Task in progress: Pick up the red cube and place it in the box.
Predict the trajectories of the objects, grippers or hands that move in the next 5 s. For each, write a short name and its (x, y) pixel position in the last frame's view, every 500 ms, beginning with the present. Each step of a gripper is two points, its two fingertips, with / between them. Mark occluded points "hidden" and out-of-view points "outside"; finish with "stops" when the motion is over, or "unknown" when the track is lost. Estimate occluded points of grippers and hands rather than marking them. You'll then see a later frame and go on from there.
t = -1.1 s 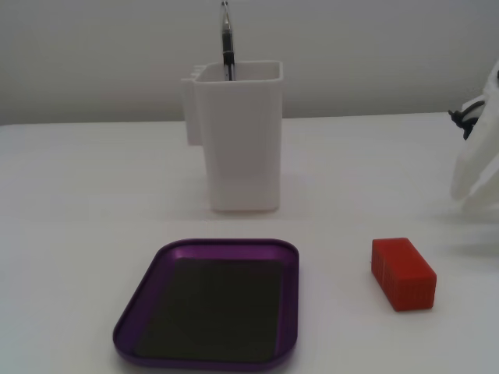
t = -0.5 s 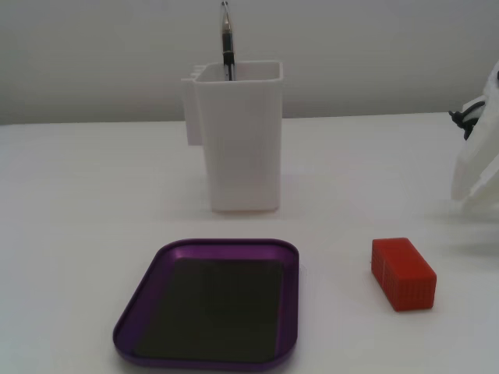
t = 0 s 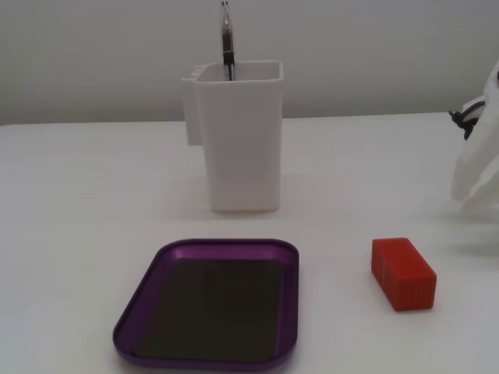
red cube: (403, 274) (403, 274) (403, 274) (403, 274) (403, 274) (405, 274) (416, 270) (364, 267) (296, 263) (228, 259) (234, 268)
white robot gripper: (457, 198)/(465, 210) (454, 167)/(463, 180) (438, 177)/(476, 184) (391, 255)/(469, 255) (359, 265)/(444, 266) (370, 286)/(452, 284) (385, 289)/(450, 279) (334, 284)/(392, 280) (266, 278)/(321, 281) (199, 272)/(250, 283) outside

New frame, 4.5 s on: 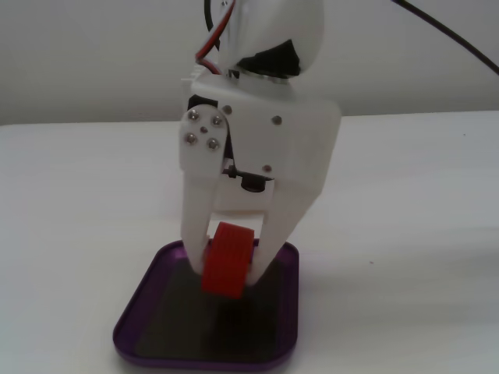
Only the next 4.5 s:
red cube: (228, 259) (234, 268) (239, 276) (243, 282) stops
white robot gripper: (199, 272)/(250, 283) outside outside outside (444, 187)/(497, 219) (432, 193)/(488, 233) (438, 187)/(474, 221) (468, 211)/(477, 222) stops

